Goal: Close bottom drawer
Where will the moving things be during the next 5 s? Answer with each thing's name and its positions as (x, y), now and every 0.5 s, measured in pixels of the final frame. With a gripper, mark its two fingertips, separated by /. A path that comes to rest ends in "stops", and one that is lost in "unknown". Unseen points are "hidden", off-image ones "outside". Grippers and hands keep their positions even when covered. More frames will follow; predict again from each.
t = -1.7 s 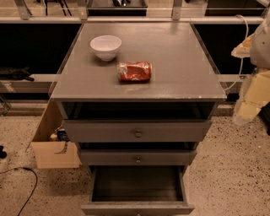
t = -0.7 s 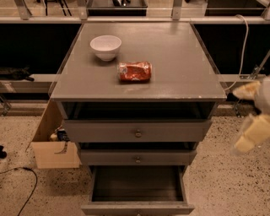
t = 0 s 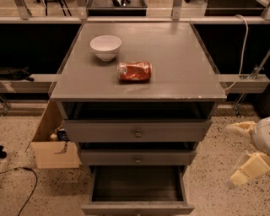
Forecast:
robot gripper: (226, 128)/(228, 185) (224, 129)/(226, 186) (223, 140)/(219, 191) (222, 156)/(208, 199) (221, 173)/(198, 207) (218, 179)/(191, 209) (220, 178)/(189, 207) (195, 186)/(169, 209) (182, 190)/(161, 214) (179, 193)/(160, 214) (174, 193)/(156, 214)

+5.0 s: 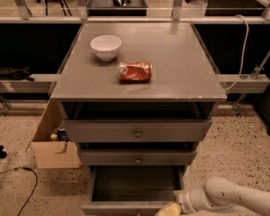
robot gripper: (174, 193)/(156, 214) (170, 196)/(152, 214) (168, 198)/(152, 214) (167, 198)/(154, 214) (165, 198)/(155, 214) (165, 203)/(155, 214) (164, 207)/(155, 214) (162, 209)/(153, 214) (159, 207)/(151, 214) (159, 208)/(150, 214) (157, 207)/(149, 214)

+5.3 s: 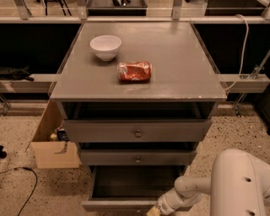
gray wooden drawer: (138, 187) (138, 185) (138, 185) (138, 183) (138, 177) (138, 177) (138, 176) (138, 176) (138, 176) (138, 176) (138, 174)
robot gripper: (155, 207)/(148, 214) (153, 205)/(147, 212) (154, 203)/(146, 212) (155, 201)/(144, 214) (158, 195)/(143, 214) (155, 195)/(145, 208) (151, 195)/(147, 201) (151, 195)/(146, 201) (151, 195)/(146, 202) (153, 194)/(143, 204) (155, 190)/(140, 207)

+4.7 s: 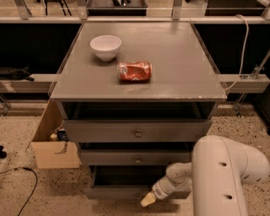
robot gripper: (154, 193)/(142, 205) (156, 188)/(140, 208) (158, 187)/(140, 211) (159, 189)/(142, 213) (156, 192)/(143, 209) (151, 194)/(145, 203) (149, 194)/(146, 200) (149, 194)/(146, 199) (150, 189)/(148, 194) (150, 189)/(148, 194) (151, 188)/(146, 195)

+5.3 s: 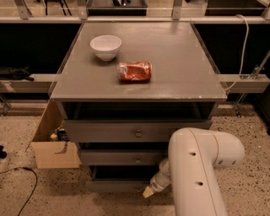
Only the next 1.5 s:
gray wooden drawer: (138, 171) (138, 167) (138, 164) (138, 162)
robot gripper: (152, 186)/(144, 197) (155, 181)/(140, 199) (154, 177)/(138, 198) (152, 175)/(137, 195)

